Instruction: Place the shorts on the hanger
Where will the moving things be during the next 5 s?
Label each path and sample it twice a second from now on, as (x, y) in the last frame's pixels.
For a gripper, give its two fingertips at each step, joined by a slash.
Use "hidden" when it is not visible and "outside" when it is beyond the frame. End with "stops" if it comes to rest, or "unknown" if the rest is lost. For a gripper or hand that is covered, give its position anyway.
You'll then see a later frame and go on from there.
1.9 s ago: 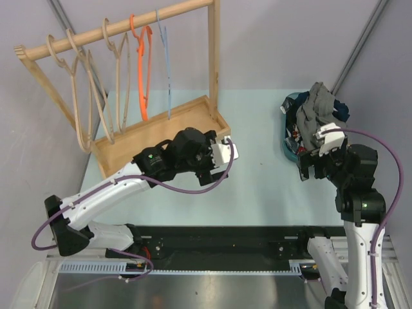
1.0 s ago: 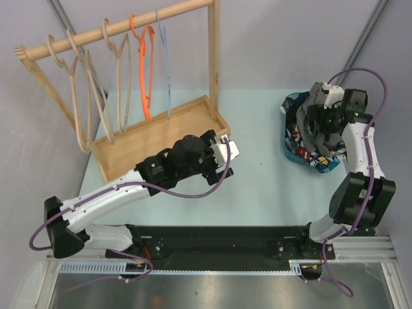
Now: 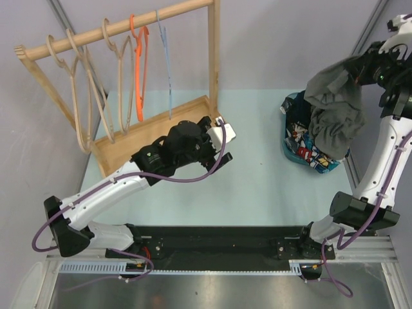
grey drawstring shorts: (335, 108) (312, 97) (248, 148) (256, 179) (256, 180) (256, 180) (256, 180) (258, 183) (265, 189) (275, 202) (274, 202)
robot's left gripper: (213, 135)/(227, 158) (215, 132)/(229, 155) (205, 153)/(212, 179) (202, 177)/(201, 202) (195, 177)/(195, 202) (190, 179)/(191, 204) (195, 177)/(196, 201) (194, 177)/(196, 201) (207, 167)/(210, 191) (240, 162)/(240, 184) (277, 170)/(271, 192)
robot's right gripper: (347, 64)/(347, 64) (342, 27)/(342, 27) (266, 121)/(266, 121) (281, 184)/(293, 167) (232, 160)/(244, 143) (231, 142)/(231, 142) (228, 141)/(242, 127) (236, 146)/(236, 145) (273, 156)/(273, 155) (289, 176)/(289, 176) (293, 179)/(293, 178)

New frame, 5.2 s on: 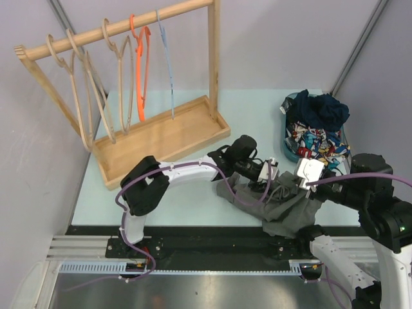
grey drawstring shorts: (274, 202) (252, 165) (236, 175) (241, 187) (242, 187) (241, 189) (240, 192) (239, 191) (239, 187) (239, 185) (239, 177)
robot's left gripper: (280, 183)/(275, 194) (222, 140)/(222, 140) (188, 178)/(188, 191) (200, 189)/(198, 211) (221, 202)/(217, 220) (194, 185)/(194, 185) (186, 189)/(186, 189) (187, 192)/(187, 192) (181, 197)/(181, 203) (199, 192)/(195, 215) (213, 208)/(207, 224)
robot's right gripper: (293, 176)/(293, 176) (276, 123)/(276, 122) (256, 166)/(256, 165) (266, 197)/(266, 196) (268, 198)/(268, 196) (271, 212)/(270, 194) (261, 223)/(256, 201) (245, 229)/(241, 220) (261, 180)/(261, 180) (271, 174)/(271, 174) (271, 173)/(271, 173)

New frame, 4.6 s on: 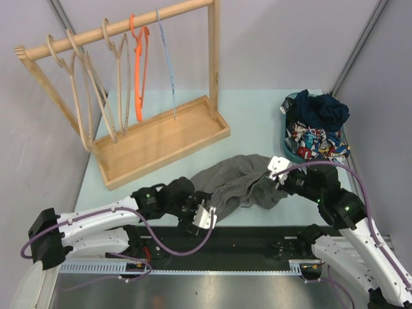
grey drawstring shorts: (239, 185) (239, 173) (239, 161) (234, 175) (232, 194) (232, 200) stops
light blue wire hanger: (169, 66) (169, 66) (169, 66) (170, 66) (169, 66) (170, 66) (170, 66) (169, 66) (170, 66) (171, 62) (175, 58)
robot's left gripper: (206, 202)/(200, 224) (210, 210)/(209, 214) (193, 142)/(193, 142) (169, 156)/(169, 156) (175, 177)/(175, 177) (173, 195)/(173, 195) (167, 185)/(172, 199) (166, 174)/(171, 199) (164, 171)/(172, 196) (164, 168)/(173, 192) (165, 168)/(174, 192)
robot's right gripper: (271, 174)/(271, 174) (272, 173)/(272, 173) (288, 118)/(288, 118) (288, 127)/(288, 127) (259, 152)/(259, 152) (253, 178)/(253, 178) (250, 181)/(259, 166) (224, 109)/(242, 94) (173, 66)/(194, 56) (168, 76)/(184, 68) (181, 70)/(181, 70)

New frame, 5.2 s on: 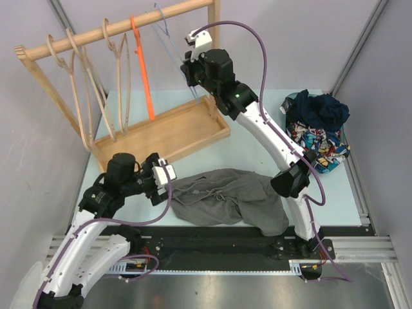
light blue wire hanger: (176, 57) (198, 51) (246, 120) (242, 176) (240, 184) (238, 184) (239, 182) (244, 182) (237, 183) (227, 180) (225, 178)
robot's left gripper: (165, 167)/(174, 191) (168, 165)/(176, 188) (177, 165)/(184, 189) (190, 160)/(194, 182) (197, 183)/(197, 183) (196, 189)/(196, 189) (196, 186)/(197, 189) (179, 181)/(181, 197) (177, 192)/(177, 194) (180, 184)/(180, 184) (170, 171)/(173, 187)
robot's right gripper: (183, 67)/(183, 67) (204, 61)/(204, 61) (256, 124)/(256, 124) (263, 177)/(263, 177) (255, 184)/(255, 184) (229, 183)/(229, 168) (225, 175)/(225, 175) (233, 176)/(233, 176) (224, 179)/(224, 179) (211, 172)/(211, 172) (204, 173)/(204, 173)

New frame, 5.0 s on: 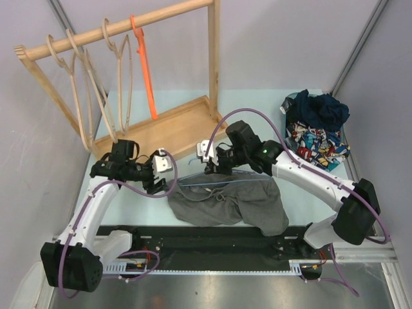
light blue wire hanger: (225, 178) (223, 183) (221, 188) (221, 191) (219, 187) (218, 181) (219, 177) (218, 174) (218, 177) (217, 181) (216, 182)
robot's left gripper: (167, 171)/(170, 188) (183, 182)/(183, 188) (184, 186)/(184, 186) (183, 186)/(183, 186) (183, 186)/(183, 186) (185, 183)/(185, 183) (187, 178)/(187, 179) (193, 172)/(193, 172) (194, 175)/(194, 175) (193, 177)/(193, 177) (191, 179)/(191, 179)
robot's right gripper: (204, 172)/(204, 172) (203, 173)/(203, 173) (223, 166)/(229, 140) (242, 163)/(251, 150) (243, 163)/(250, 149) (222, 177)/(222, 162) (218, 165)/(218, 165) (214, 163)/(214, 163) (230, 155)/(236, 140) (239, 170)/(246, 163) (248, 183)/(252, 176)

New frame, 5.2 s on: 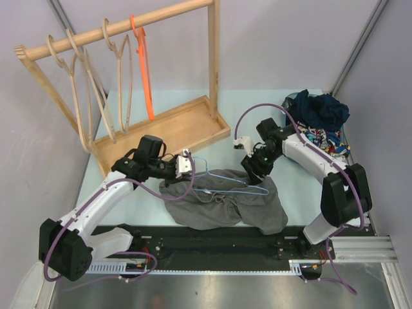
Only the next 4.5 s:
grey drawstring shorts: (226, 200) (226, 200) (225, 200) (225, 200) (225, 200) (225, 200) (226, 200) (231, 192) (242, 179) (245, 176)
light blue wire hanger: (216, 183) (214, 179) (214, 176) (216, 177) (217, 178) (218, 180) (221, 178) (231, 165) (241, 144) (242, 138)
robot's left gripper: (191, 179)/(191, 179) (189, 177)/(189, 177) (185, 177)/(185, 177) (193, 178)/(193, 178) (195, 175)/(195, 175) (195, 177)/(195, 177) (192, 173)/(192, 175) (185, 165)/(187, 173) (182, 134)/(189, 153) (210, 113)/(215, 132)
robot's right gripper: (251, 185)/(256, 177) (262, 184)/(262, 184) (266, 176)/(266, 176) (263, 175)/(263, 175) (242, 170)/(249, 158) (220, 175)/(222, 165) (225, 166)/(225, 166) (234, 158)/(234, 158) (252, 136)/(252, 136) (247, 132)/(247, 132)

